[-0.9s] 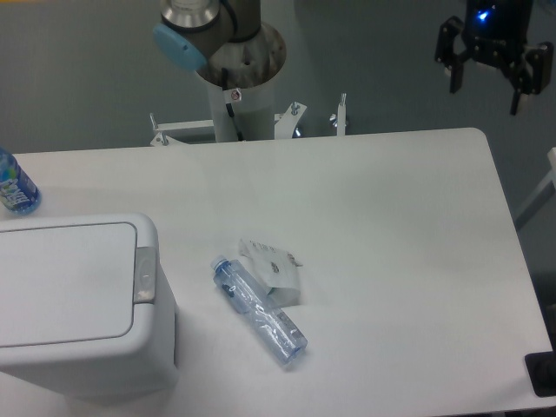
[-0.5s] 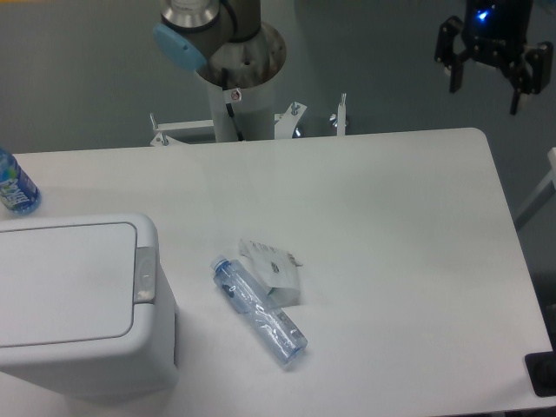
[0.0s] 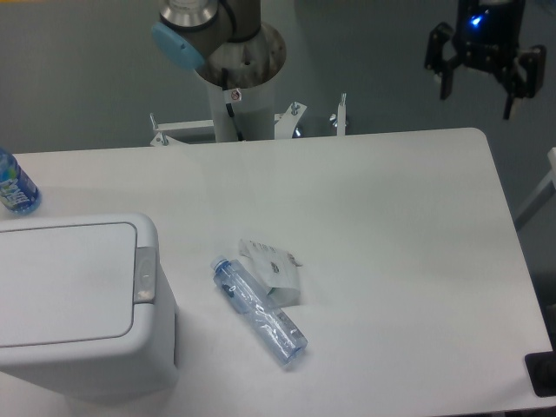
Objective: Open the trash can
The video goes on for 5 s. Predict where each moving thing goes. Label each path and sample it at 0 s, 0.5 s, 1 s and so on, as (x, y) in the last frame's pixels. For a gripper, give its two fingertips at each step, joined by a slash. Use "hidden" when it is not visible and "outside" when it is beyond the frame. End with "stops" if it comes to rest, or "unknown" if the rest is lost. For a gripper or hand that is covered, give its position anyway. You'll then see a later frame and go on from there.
gripper: (508, 114)/(448, 97) (468, 143)/(404, 131) (435, 170)/(367, 169) (403, 192)/(337, 200) (324, 249)/(257, 258) (255, 264)/(187, 263) (232, 268)/(164, 265) (224, 271)/(157, 267) (219, 273)/(152, 270) stops

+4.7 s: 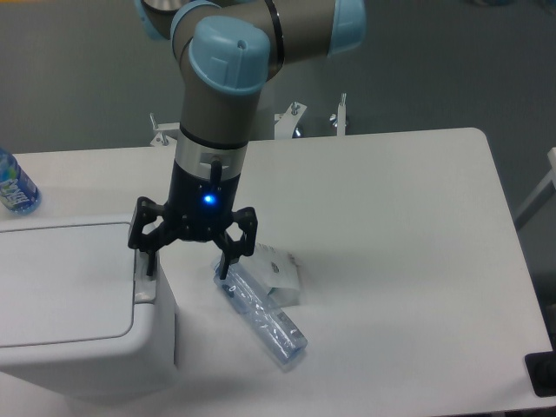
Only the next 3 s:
gripper: (219, 274)/(153, 271) (220, 276)/(153, 272) (220, 276)/(152, 272) (297, 263)/(222, 265) (426, 228)/(350, 238) (480, 205)/(405, 214) (502, 192)/(432, 189)

